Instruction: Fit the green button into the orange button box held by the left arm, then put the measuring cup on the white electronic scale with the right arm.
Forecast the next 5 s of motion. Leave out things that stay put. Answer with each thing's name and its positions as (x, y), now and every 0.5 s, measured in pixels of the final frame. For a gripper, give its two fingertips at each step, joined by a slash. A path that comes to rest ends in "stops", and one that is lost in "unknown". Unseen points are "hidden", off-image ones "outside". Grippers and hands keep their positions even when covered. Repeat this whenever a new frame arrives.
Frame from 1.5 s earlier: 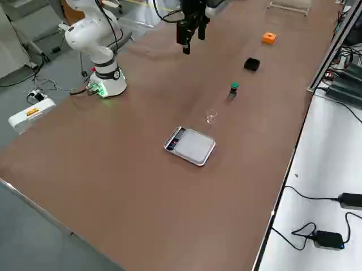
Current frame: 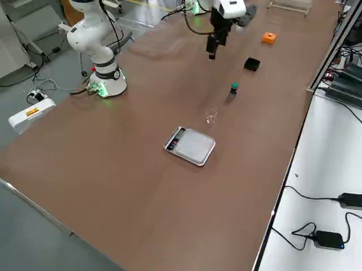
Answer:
green push button: (234, 90) (234, 90) (234, 90) (234, 90) (234, 90) (234, 90) (234, 90) (241, 72) (250, 50) (252, 50) (252, 57)
left gripper: (212, 59)/(223, 45) (221, 71)/(229, 60) (231, 83)/(235, 75) (232, 92)/(236, 84) (232, 93)/(236, 86) (233, 92)/(236, 87) (233, 92)/(235, 87) (240, 74)/(243, 69) (249, 51)/(252, 47) (251, 52)/(254, 48) (252, 59)/(254, 54)
right gripper: outside outside outside outside outside outside outside outside (273, 21)/(279, 11) (271, 27)/(277, 17) (269, 34)/(275, 24)

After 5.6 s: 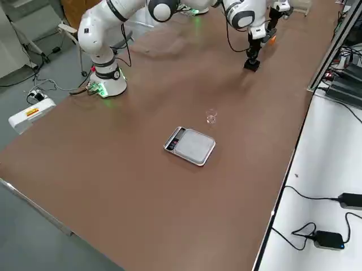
orange button box: (269, 38) (269, 38) (270, 38) (271, 37) (273, 37) hidden hidden hidden hidden (257, 44) (256, 50)
left gripper: (251, 62)/(253, 57) (251, 62)/(253, 58) (251, 63)/(253, 58) (251, 63)/(253, 58) (251, 63)/(253, 58) (252, 60)/(258, 52) (253, 56)/(263, 46) (241, 52)/(252, 41) (229, 47)/(240, 35) (215, 49)/(227, 36) (201, 61)/(215, 48)
right gripper: (267, 40)/(273, 29) (267, 41)/(272, 32) (268, 41)/(273, 33) (270, 41)/(274, 33) (271, 40)/(275, 33) (272, 34)/(276, 26) (273, 27)/(277, 20) (266, 33)/(270, 26) (259, 40)/(263, 32) (255, 46)/(259, 39) (254, 53)/(258, 45)

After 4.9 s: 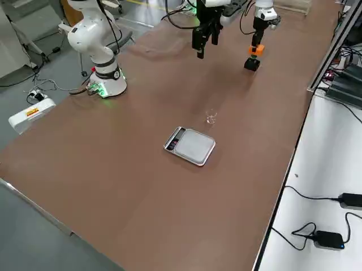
orange button box: (256, 50) (255, 51) (255, 53) (254, 55) stops
left gripper: (200, 58)/(214, 45) (206, 70)/(216, 59) (211, 82)/(218, 74) (216, 94)/(219, 88) (216, 105)/(219, 99) (213, 110)/(216, 105) (212, 113)/(214, 108) (212, 114)/(215, 109) stops
right gripper: (254, 53)/(258, 45) (253, 54)/(257, 46) (252, 56)/(256, 48) (251, 57)/(256, 50) (251, 58)/(256, 51) stops

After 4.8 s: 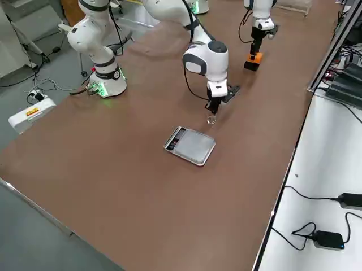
clear measuring cup: (212, 116) (212, 116) (213, 116) (210, 119) (208, 121) (205, 123) (202, 130) (199, 137) (196, 144) stops
left gripper: (213, 114)/(214, 112) (214, 114)/(215, 112) (214, 114)/(215, 112) (212, 116)/(213, 114) (209, 118)/(211, 116) (207, 120)/(208, 117) (204, 126)/(205, 124) (200, 133)/(201, 131) (197, 139)/(198, 137) stops

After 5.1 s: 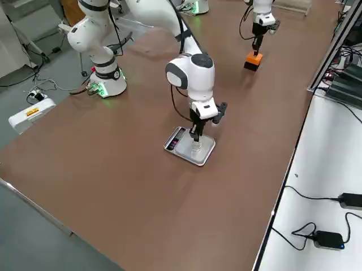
left gripper: (196, 142)/(197, 139) (194, 139)/(197, 134) (193, 136)/(197, 130) (193, 112)/(199, 103) (194, 84)/(202, 72) (194, 60)/(204, 45) (193, 55)/(204, 40) (192, 49)/(203, 34) (191, 45)/(203, 30) stops

